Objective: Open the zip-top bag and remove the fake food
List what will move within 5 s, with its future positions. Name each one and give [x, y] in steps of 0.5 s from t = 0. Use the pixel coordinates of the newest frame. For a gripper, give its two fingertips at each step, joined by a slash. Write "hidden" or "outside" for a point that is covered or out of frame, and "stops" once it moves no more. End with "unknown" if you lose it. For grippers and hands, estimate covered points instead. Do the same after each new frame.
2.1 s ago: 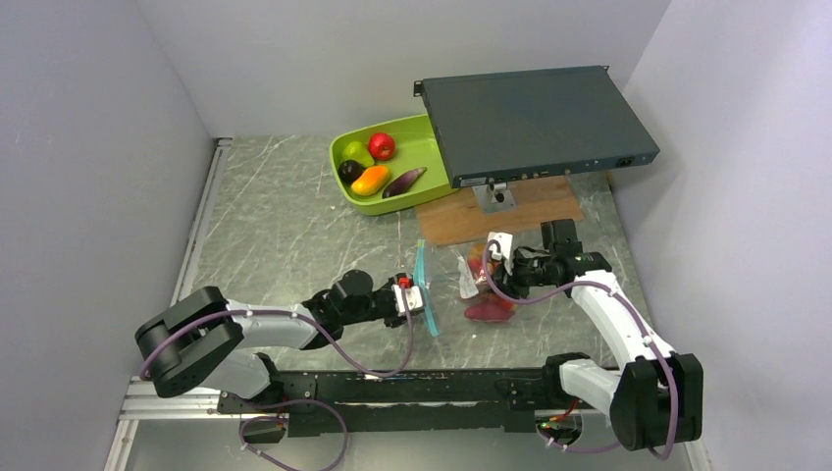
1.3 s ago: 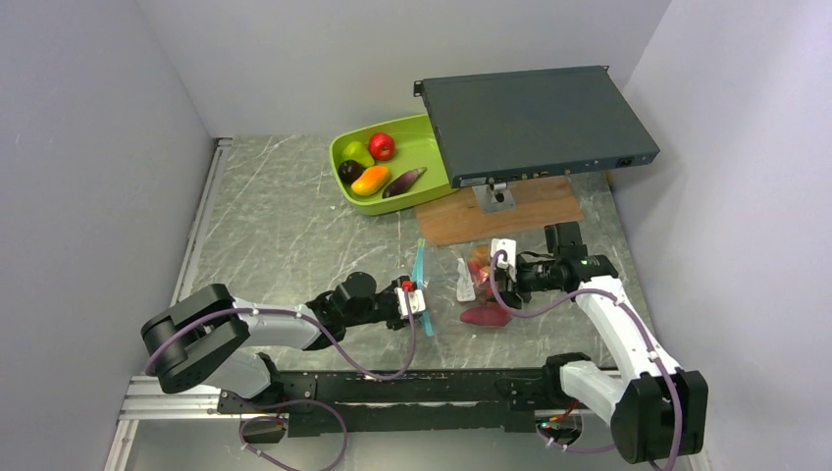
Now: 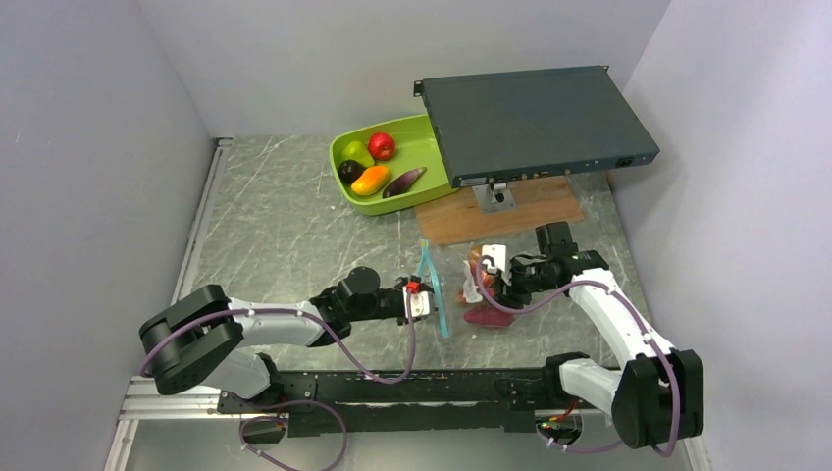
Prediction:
clear zip-top bag with blue seal: [468, 289] [464, 293] [468, 291] [472, 289] [477, 287] [481, 285] [473, 279] [471, 276] [466, 275] [455, 279] [445, 282]
bunch of small red fruit: [486, 288] [478, 291] [484, 292] [490, 293] [496, 294] [498, 291] [493, 286] [492, 282] [487, 281] [474, 286] [461, 290]
orange-brown fake potato: [480, 259] [472, 260] [478, 261] [484, 261] [489, 261] hidden [478, 264] [475, 260] [471, 258] [464, 258] [457, 259]
magenta fake sweet potato: [489, 316] [481, 320] [485, 316] [489, 312] [493, 308] [492, 305] [484, 305] [484, 301] [478, 300] [463, 305] [448, 310]
robot's left gripper: [441, 293]/[442, 308] [444, 298]/[445, 314] [441, 296]/[443, 318] [460, 280]/[461, 308] [458, 272]/[462, 306] [456, 264]/[459, 294] [466, 272]/[465, 297] [471, 267]/[470, 294] [469, 259]/[469, 283] [467, 273]/[467, 274] [450, 274]/[450, 274]
robot's right gripper: [490, 302]/[491, 288] [478, 301]/[478, 290] [474, 311]/[471, 286] [462, 306]/[461, 295] [467, 289]/[467, 286] [471, 289]/[471, 289] [465, 280]/[465, 279] [461, 273]/[461, 273] [450, 263]/[450, 263] [450, 262]/[450, 262] [462, 277]/[462, 276]

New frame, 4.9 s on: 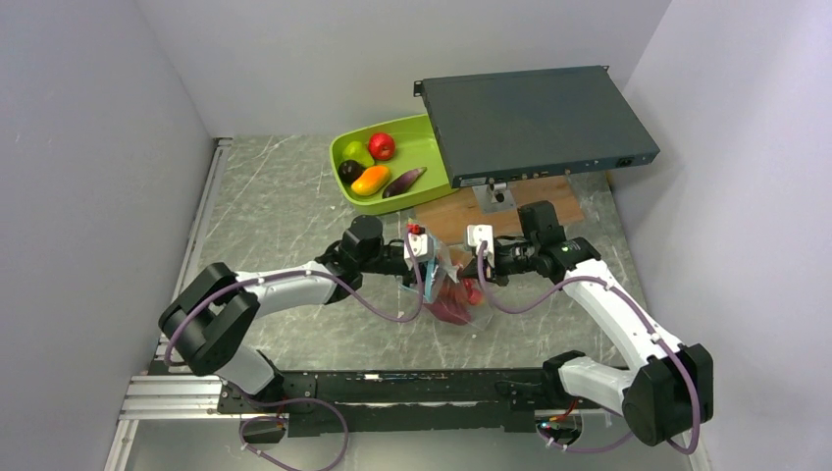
clear zip-top bag with blue seal: [446, 282] [437, 284] [435, 284] [427, 287] [417, 288] [419, 283] [421, 285] [422, 291] [421, 307] stops
bunch of small red fruit: [463, 290] [451, 288] [449, 286] [433, 288] [424, 285] [432, 280] [433, 285] [431, 293] [441, 310] [441, 318] [442, 318]
orange-brown fake potato: [458, 259] [452, 260] [445, 259] [433, 265] [422, 265] [428, 259] [428, 268] [431, 266] stops
magenta fake sweet potato: [450, 310] [439, 312] [438, 310] [442, 312] [433, 310] [426, 310] [434, 313] [436, 316] [423, 332] stops
robot's left gripper: [451, 274]/[451, 274] [438, 278]/[438, 278] [437, 273]/[437, 273] [425, 277]/[425, 277] [409, 275]/[409, 275] [421, 266]/[421, 266] [424, 274]/[424, 274] [419, 286]/[419, 286] [426, 307]/[426, 307] stops
robot's right gripper: [461, 275]/[461, 275] [472, 301]/[471, 268] [470, 311]/[468, 288] [469, 290]/[469, 290] [466, 280]/[466, 280] [466, 311]/[464, 280] [464, 290]/[464, 290] [469, 288]/[469, 282] [455, 320]/[447, 284] [433, 311]/[428, 293] [432, 301]/[432, 301]

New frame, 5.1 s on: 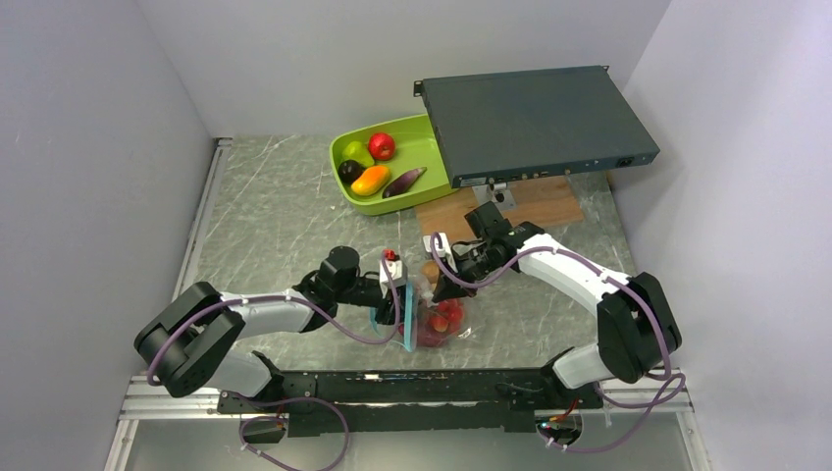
clear zip-top bag with blue seal: [421, 310] [424, 308] [419, 301] [416, 301] [419, 298] [421, 300] [425, 300] [424, 298] [428, 297] [436, 293] [437, 293]
bunch of small red fruit: [442, 317] [445, 316] [429, 306] [416, 294] [416, 293] [420, 293] [425, 293] [422, 290] [422, 286] [428, 281] [429, 277]
magenta fake sweet potato: [422, 333] [422, 333] [407, 321] [397, 311] [403, 303] [406, 307] [410, 313] [406, 312] [407, 312] [412, 310] [413, 308]
robot's left gripper: [422, 305]/[422, 317] [419, 311]/[419, 311] [405, 300]/[405, 300] [403, 292]/[403, 292] [420, 280]/[420, 280] [419, 284]/[419, 284] [413, 281]/[413, 281] [404, 279]/[404, 279] [412, 287]/[412, 287] [412, 279]/[412, 279] [406, 280]/[406, 280]
robot's right gripper: [433, 300]/[432, 300] [435, 297]/[435, 297] [443, 292]/[443, 291] [445, 299]/[445, 299] [444, 299]/[444, 299] [445, 300]/[445, 300] [447, 291]/[447, 290] stops

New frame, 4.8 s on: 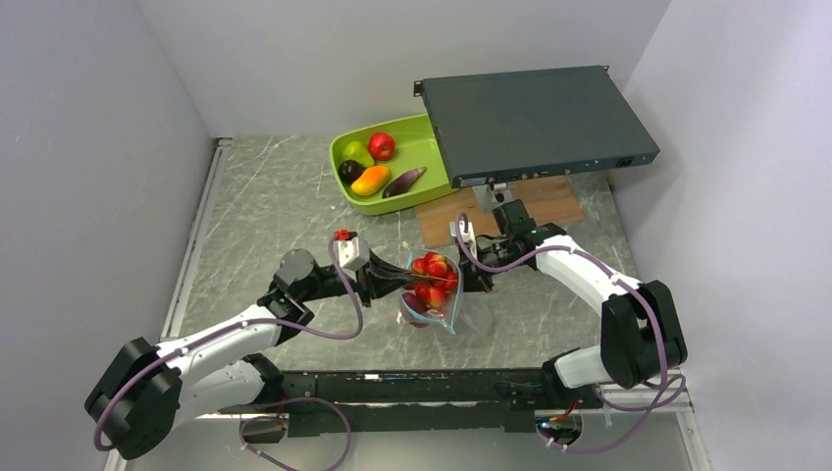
bunch of small red fruit: [433, 278] [425, 273] [434, 267] [424, 257] [411, 239] [380, 189] [365, 156] [363, 146] [367, 147] [375, 150] [386, 154]
magenta fake sweet potato: [416, 308] [416, 308] [448, 303] stops
red fake apple: [381, 146] [381, 146] [381, 146] [381, 146] [381, 146] [381, 146] [381, 146] [382, 146] [382, 146] [383, 145] [403, 140]
robot's left gripper: [414, 278]/[414, 278] [401, 276]/[401, 276] [408, 274]/[408, 274] [395, 262]/[395, 262] [384, 242]/[384, 242] [356, 191]/[356, 191] [343, 159]/[343, 159] [351, 144]/[351, 144] [354, 139]/[354, 139] [348, 136]/[377, 136] [337, 155]/[366, 161]

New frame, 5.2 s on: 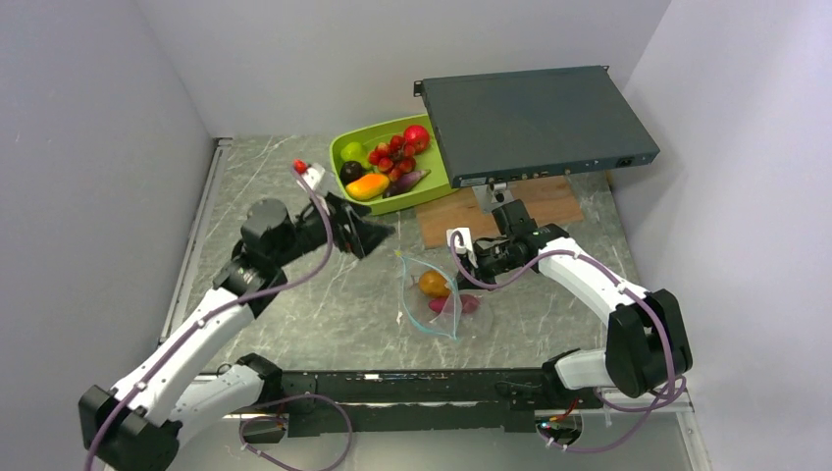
clear zip-top bag with blue seal: [441, 298] [439, 305] [439, 312] [443, 314] [450, 313] [446, 311] [440, 310] [437, 311] stops
orange-brown fake potato: [434, 284] [440, 283] [447, 281] [455, 282] [466, 282] [462, 289] [455, 298] [447, 301] [437, 301] stops
magenta fake sweet potato: [454, 304] [458, 310] [464, 316] [469, 320] [475, 321] [469, 324] [459, 327] [453, 329] stops
robot's left gripper: [369, 208]/[392, 226] [414, 279]/[420, 292] [418, 298]/[424, 311] [413, 305]/[416, 325] [417, 300]/[420, 322] [417, 300]/[421, 321] [418, 292]/[424, 319] [421, 290]/[426, 321] [423, 288]/[428, 320] [419, 288]/[424, 316] [421, 292]/[424, 311]
robot's right gripper: [453, 288]/[453, 288] [452, 294]/[452, 293] [454, 302]/[453, 297] [468, 324]/[462, 299] [476, 309]/[474, 281] [477, 302]/[478, 272] [463, 299]/[462, 287] [453, 310]/[451, 297] [452, 312]/[451, 308] stops

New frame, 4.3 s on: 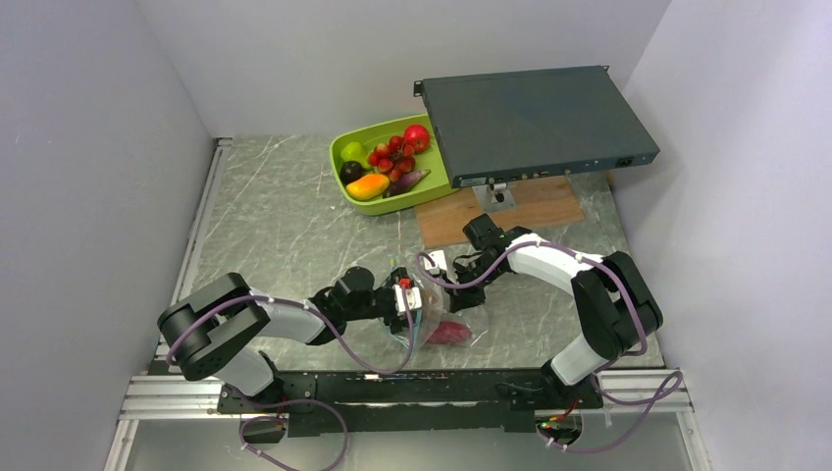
orange-brown fake potato: [433, 301] [432, 301] [430, 302] [429, 301] [429, 300] [423, 299] [423, 296] [409, 302] [391, 288] [367, 250] [356, 196]
robot's left gripper: [420, 287]/[425, 317] [420, 292]/[424, 312] [417, 293]/[420, 320] [416, 292]/[420, 325] [418, 301]/[420, 312] [415, 292]/[417, 311] [412, 289]/[416, 308] [401, 291]/[406, 311] [380, 283]/[387, 302] [349, 247]/[364, 262] [347, 198]/[364, 206]

